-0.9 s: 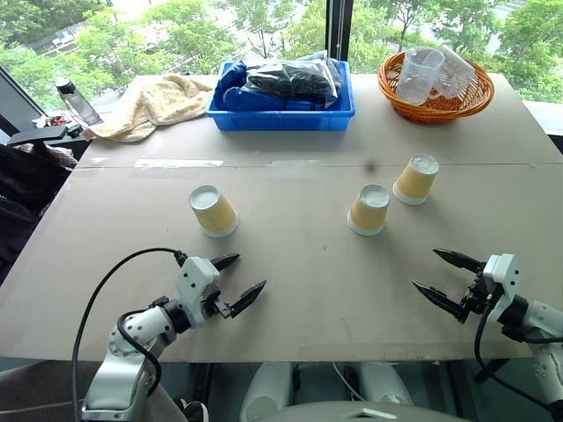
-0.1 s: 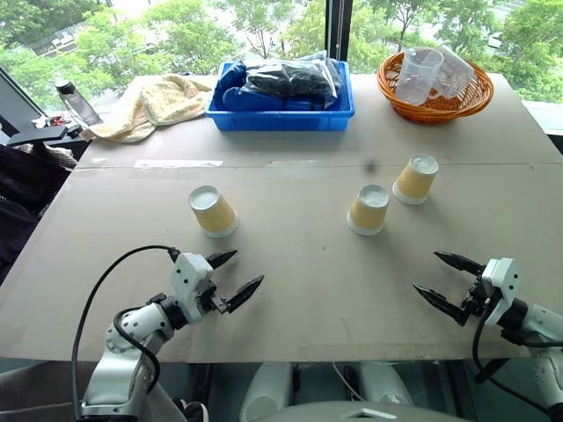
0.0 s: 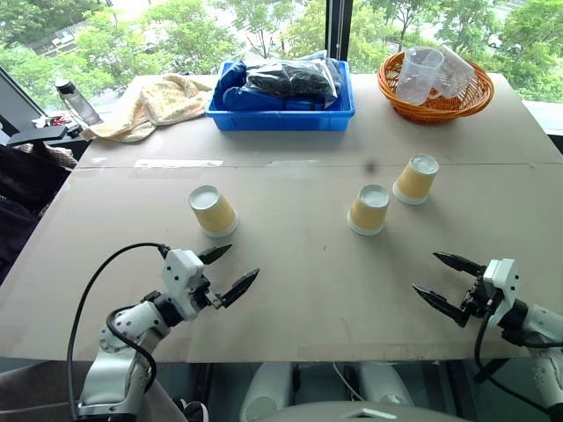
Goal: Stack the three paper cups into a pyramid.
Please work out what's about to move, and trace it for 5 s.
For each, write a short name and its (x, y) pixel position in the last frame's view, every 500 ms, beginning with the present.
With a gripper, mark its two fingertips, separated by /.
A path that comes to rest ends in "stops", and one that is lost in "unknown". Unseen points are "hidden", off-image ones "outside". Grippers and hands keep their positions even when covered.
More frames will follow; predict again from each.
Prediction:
yellow paper cup: (214, 212) (217, 208) (217, 206) (217, 206) (217, 206) (276, 238) (318, 268) (313, 272) (312, 272) stops
yellow paper cup: (369, 210) (371, 211) (369, 210) (369, 210) (369, 210) (369, 210) (369, 210) (369, 210) (367, 210) (362, 208) (359, 232)
left gripper: (232, 244)/(259, 268) (165, 207)/(206, 211) (186, 194)/(223, 204) (194, 190)/(226, 201) (202, 186)/(228, 198) (269, 213)/(288, 238) (317, 236)/(328, 275) (299, 223)/(308, 267) (248, 187)/(257, 232) (249, 182)/(256, 229) (252, 186)/(257, 233)
right gripper: (433, 253)/(412, 284) (418, 226)/(402, 269) (420, 217)/(400, 257) (419, 218)/(399, 258) (418, 220)/(398, 260) (424, 232)/(404, 273) (427, 239)/(408, 281) (423, 225)/(400, 263) (394, 187)/(364, 212) (376, 183)/(348, 207) (372, 207)/(348, 234)

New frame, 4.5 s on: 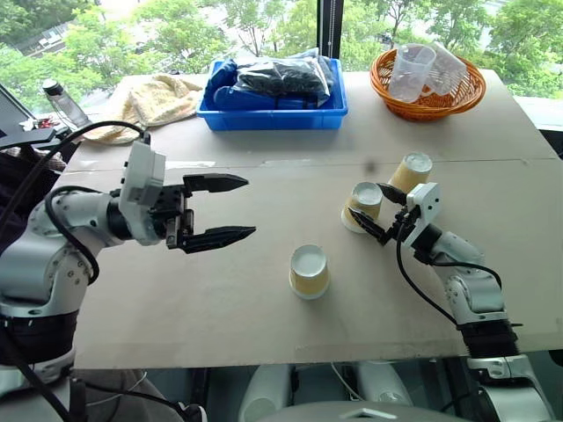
yellow paper cup: (362, 208) (359, 232) (356, 256) (355, 276) stops
yellow paper cup: (410, 178) (410, 178) (410, 178) (410, 178) (409, 177) (409, 177) (408, 177) (399, 175) (373, 174) (362, 205) (351, 236)
left gripper: (249, 182)/(256, 229) (252, 186)/(257, 233) (255, 191)/(257, 238) (258, 195)/(257, 244) (263, 187)/(262, 234) (268, 178)/(268, 225) (271, 170)/(272, 215) (266, 167)/(270, 210) (264, 171)/(267, 215) (268, 185)/(263, 234) (273, 198)/(260, 252)
right gripper: (376, 183)/(348, 207) (372, 207)/(348, 234) (367, 231)/(348, 261) (356, 246)/(344, 291) (380, 214)/(362, 246) (403, 181)/(380, 201) (419, 156)/(391, 165) (411, 154)/(383, 164) (387, 148)/(356, 169) (366, 173)/(344, 206) (344, 198)/(331, 244)

